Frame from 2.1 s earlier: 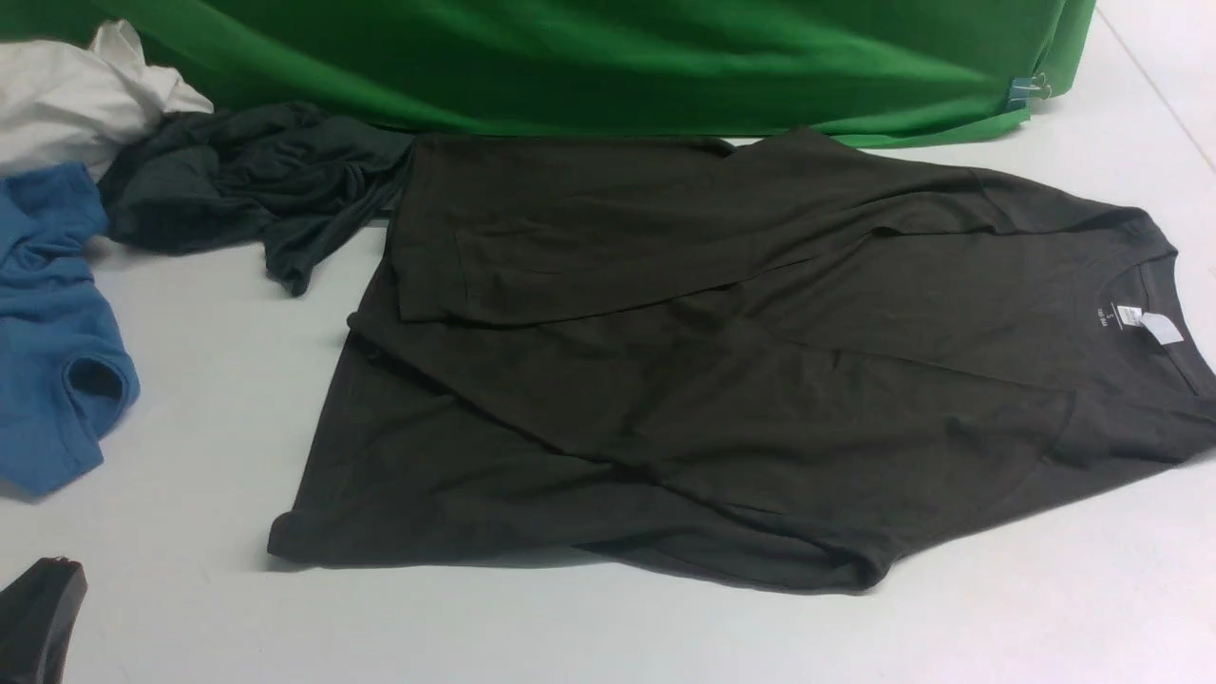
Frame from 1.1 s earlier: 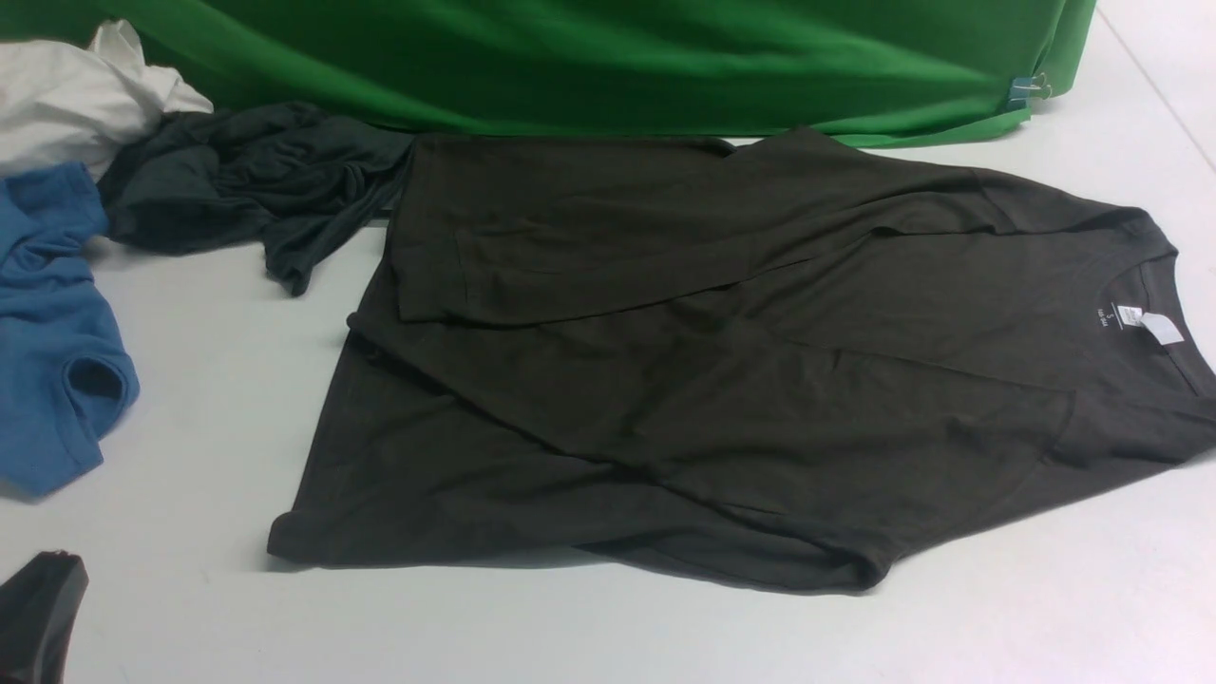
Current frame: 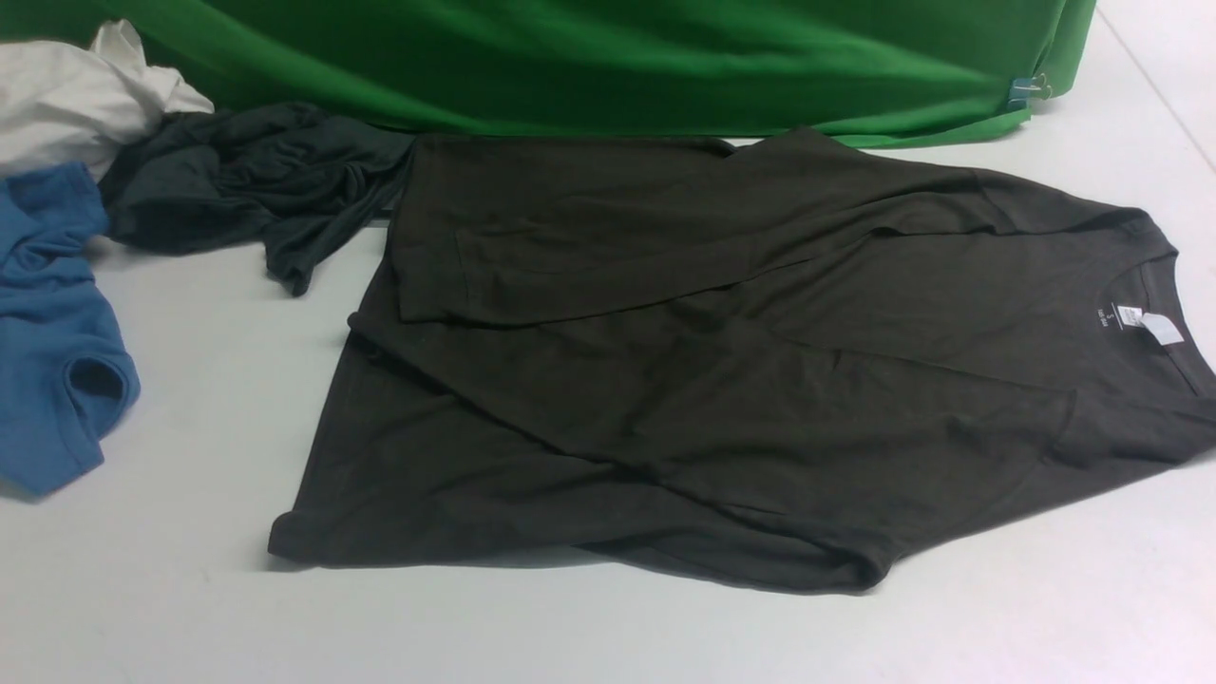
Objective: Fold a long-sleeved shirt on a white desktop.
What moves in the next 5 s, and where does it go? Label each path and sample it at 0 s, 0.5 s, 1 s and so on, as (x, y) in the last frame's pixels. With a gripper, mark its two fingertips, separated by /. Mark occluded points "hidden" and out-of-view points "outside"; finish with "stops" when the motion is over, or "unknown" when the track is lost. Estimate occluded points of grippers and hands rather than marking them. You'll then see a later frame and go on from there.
black long-sleeved shirt: (726, 357) (726, 357) (726, 357) (726, 357) (726, 357) (726, 357) (726, 357) (731, 376) (742, 424) (745, 382) (745, 352)
robot's left gripper: outside (5, 61)/(10, 61) (208, 282)/(239, 271) (256, 451)/(350, 424) (269, 536)/(354, 511) (324, 520)/(332, 518) (326, 520)/(331, 519) (316, 508)/(322, 507) (260, 592)/(266, 591) (240, 449)/(246, 448) (319, 254)/(324, 253)
robot's right gripper: outside outside outside outside (1183, 402)/outside (966, 569)/(1009, 485) (867, 595)/(886, 527) (888, 582)/(890, 575) (976, 617)/(980, 610) (990, 428)/(995, 420) (913, 251)/(917, 246)

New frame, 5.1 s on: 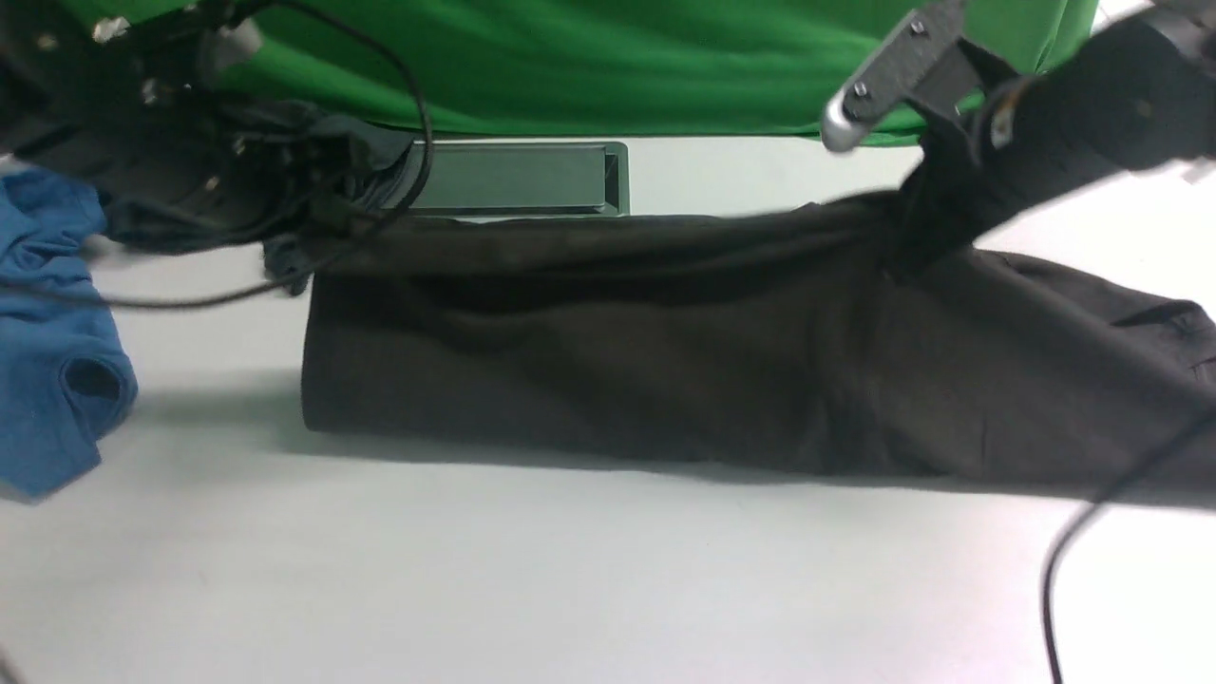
black long-sleeved shirt: (745, 348) (750, 333) (754, 338) (754, 338) (757, 338) (718, 353) (694, 366) (748, 336) (883, 351) (950, 377) (950, 378)
robot's left gripper: (338, 222)/(343, 221) (373, 256)/(417, 233) (291, 243)/(386, 209) (327, 429)/(393, 357) (338, 393)/(392, 340) (340, 394)/(345, 388) (204, 321)/(210, 314) (487, 94)/(494, 88) (1137, 231)/(1154, 226) (1077, 212)/(1196, 208) (749, 219)/(853, 229)
robot's right gripper: (900, 222)/(905, 216) (842, 250)/(890, 224) (948, 82)/(1041, 68) (1024, 313)/(1116, 312) (1028, 428)/(1118, 425) (1064, 423)/(1082, 423) (1125, 357)/(1128, 357) (1204, 269)/(1212, 271) outside (1213, 315)/outside outside

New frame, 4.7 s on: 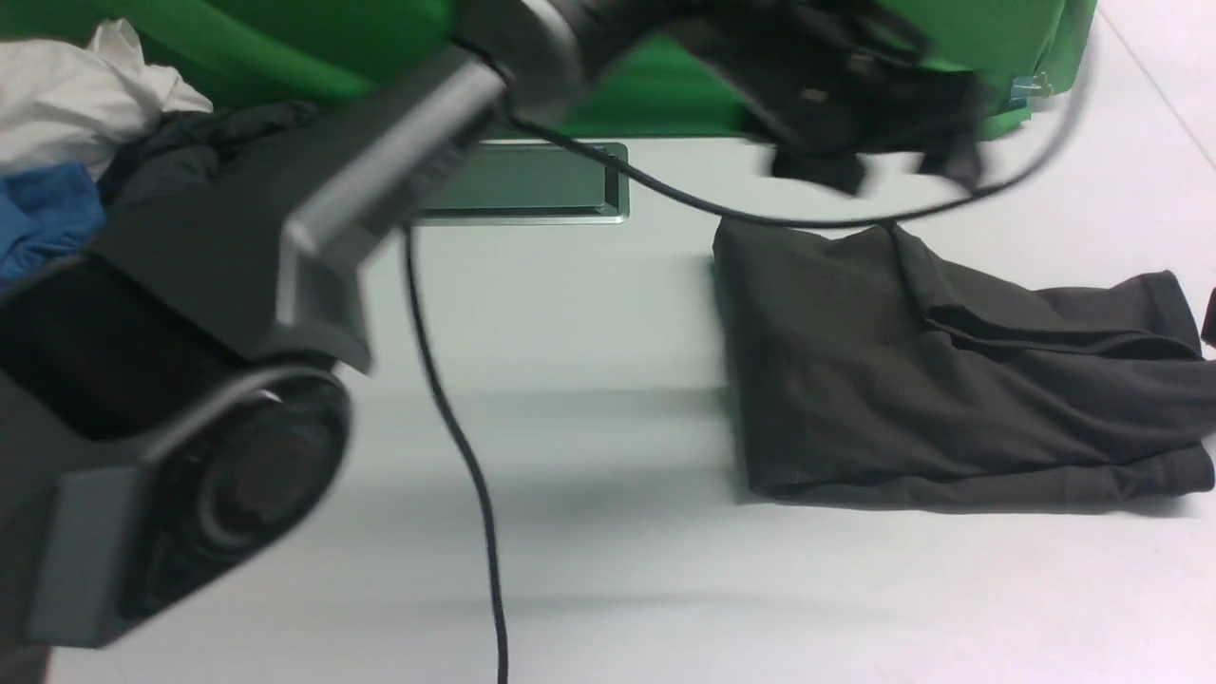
black long-sleeved shirt: (950, 378) (950, 378) (950, 378) (950, 378) (950, 378) (950, 378) (953, 378) (948, 378) (791, 392) (710, 395) (678, 395)
robot's left gripper: (868, 190)/(977, 191) (723, 280)/(823, 298) (567, 315)/(660, 347) (598, 393)/(670, 386) (646, 398)/(712, 380) (663, 410)/(736, 386) (754, 414)/(824, 398) (784, 419)/(796, 417) (594, 392)/(600, 391) (466, 413)/(475, 411) (373, 457)/(451, 443)
robot's right gripper: outside outside outside (1192, 323)/outside (1191, 321)/outside (1171, 298)/outside (1081, 336)/(1123, 330) (1073, 328)/(1115, 321) (1092, 250)/(1137, 245) (878, 304)/(913, 293) (636, 289)/(693, 259)

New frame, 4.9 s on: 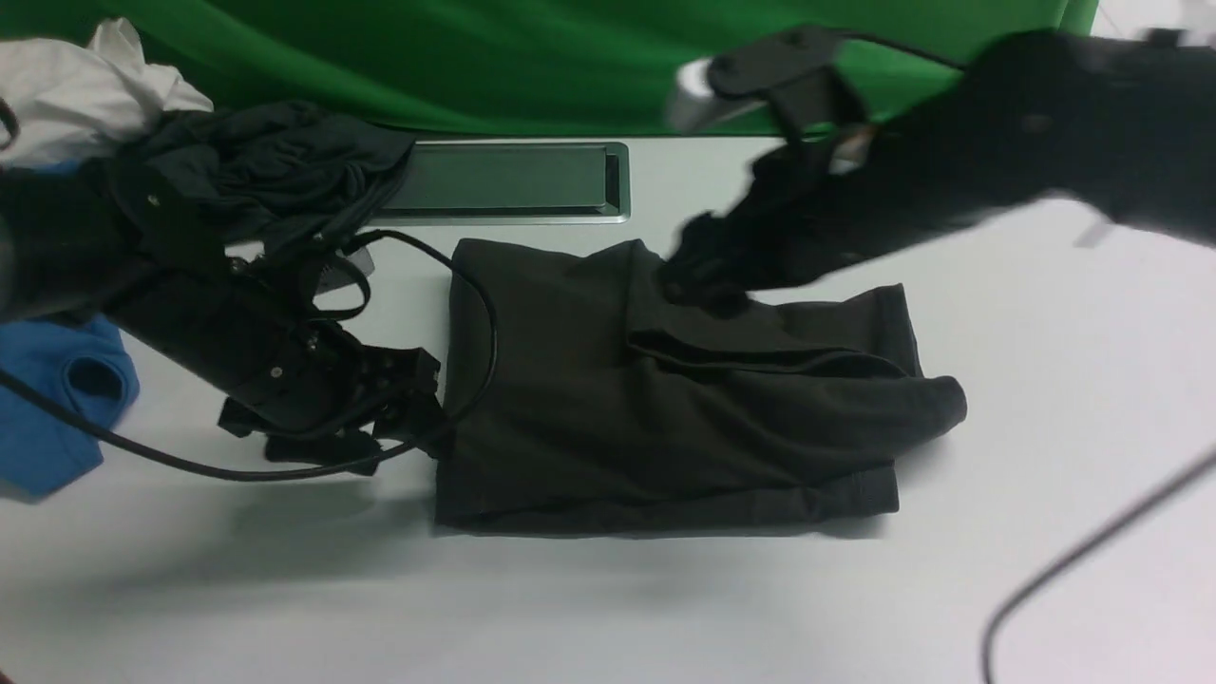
robot's left gripper: (384, 460)/(449, 448) (362, 416)/(449, 400) (364, 420)/(448, 405) (370, 429)/(451, 414) (498, 363)/(560, 349) (485, 501)/(494, 504) outside outside outside (47, 568)/(51, 568) (38, 586)/(43, 586)
robot's right gripper: (666, 290)/(723, 261) (625, 350)/(674, 326) (711, 257)/(714, 256) (880, 195)/(919, 183) (1116, 22)/(1140, 20) outside outside outside outside stops

